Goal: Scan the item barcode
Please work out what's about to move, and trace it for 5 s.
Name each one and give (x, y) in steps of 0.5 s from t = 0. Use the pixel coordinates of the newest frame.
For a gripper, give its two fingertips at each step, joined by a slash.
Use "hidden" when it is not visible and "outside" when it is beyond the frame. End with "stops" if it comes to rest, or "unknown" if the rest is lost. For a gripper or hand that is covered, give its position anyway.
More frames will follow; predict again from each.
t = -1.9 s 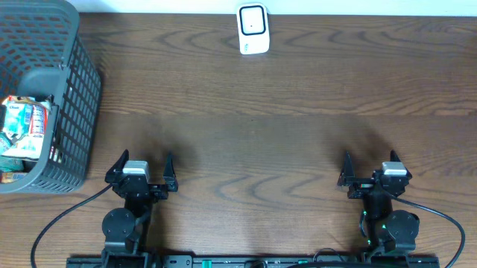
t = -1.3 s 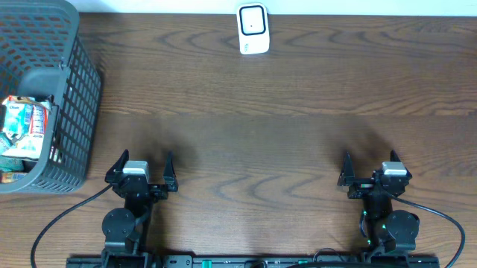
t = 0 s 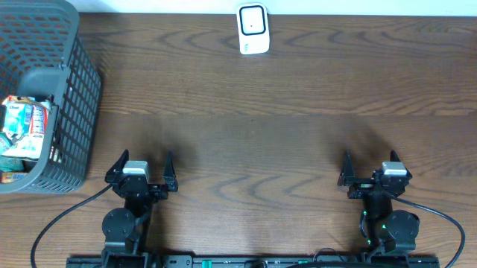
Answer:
robot's left gripper: (129, 152)/(169, 153) (129, 152)/(169, 153) (129, 152)/(169, 153) (129, 152)/(169, 153) (129, 152)/(169, 153) (129, 152)/(169, 153) (129, 152)/(169, 153) (129, 152)/(169, 153) (129, 152)/(169, 153) (151, 143)/(188, 156) (119, 121)/(167, 144)

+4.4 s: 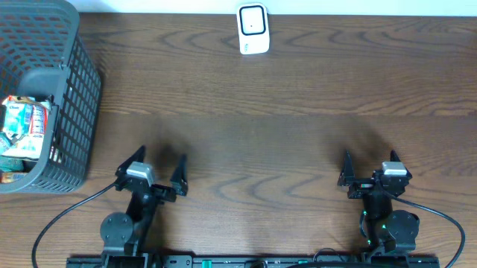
white and yellow snack bag: (25, 127) (25, 127) hidden hidden (25, 127) (25, 127) (25, 127) (25, 127) (25, 127) hidden (26, 26)
robot's left gripper: (145, 147)/(182, 155) (130, 136)/(175, 163) (117, 49)/(170, 64) outside outside outside/(20, 108) (21, 148)/(55, 128) (31, 147)/(58, 133) (43, 139)/(44, 138) outside (28, 27)/(28, 26)

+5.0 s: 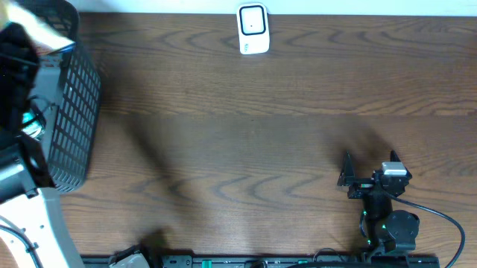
white and yellow snack bag: (26, 26) (159, 33) (243, 69) (271, 105) (277, 124) (277, 125) (276, 128) (276, 129) (276, 128) (277, 128) (267, 117)
robot's left gripper: (28, 27)/(28, 26) (176, 49)/(177, 48) (247, 90)/(249, 89) (267, 120)/(272, 119) (270, 122)/(280, 120) (273, 103)/(283, 105) (269, 98)/(272, 98) (269, 123)/(272, 124) (266, 86)/(270, 87) (272, 134)/(273, 134) (263, 119)/(265, 119)

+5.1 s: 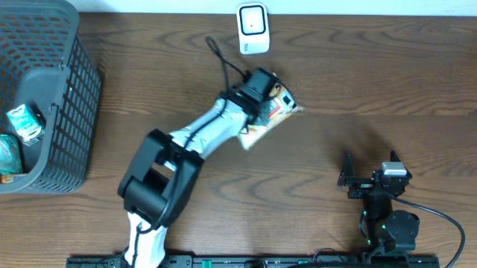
robot's left gripper: (254, 112)/(255, 112) (265, 92)/(266, 92) (261, 110)/(272, 111) (252, 91)/(287, 93) (239, 124)/(271, 122) (237, 116)/(270, 113) (239, 83)/(275, 82) (240, 102)/(272, 100) (241, 95)/(274, 94) (223, 90)/(257, 99) (230, 124)/(261, 131)

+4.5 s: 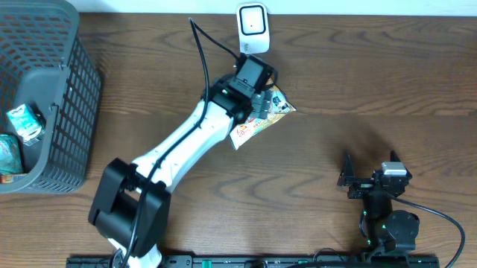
white and yellow snack bag: (256, 109) (260, 111) (263, 112) (266, 113) (267, 113) (290, 119) (295, 121) stops
robot's left gripper: (223, 90)/(257, 99) (230, 124)/(261, 131) (271, 139)/(301, 145) (240, 118)/(272, 118) (241, 104)/(272, 99) (278, 105)/(308, 101) (241, 99)/(272, 95) (204, 93)/(239, 100) (76, 21)/(125, 12) outside/(8, 51) outside/(24, 118)

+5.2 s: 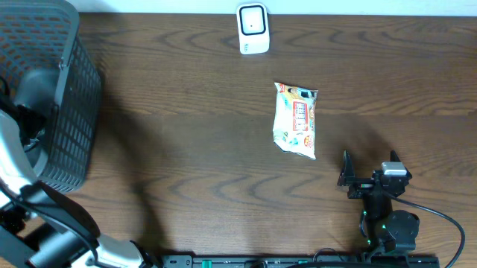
small orange packet: hidden hidden hidden hidden hidden hidden (77, 24) (199, 50) (249, 96) (265, 123) (265, 124)
robot's left gripper: (5, 162)/(31, 130) (11, 183)/(30, 150) (24, 186)/(42, 156) (35, 175)/(38, 171) (22, 150)/(23, 148) outside (99, 24)/(101, 23) (216, 68)/(218, 68) (252, 110)/(254, 110) (267, 132)/(269, 132) (259, 118)/(271, 123)

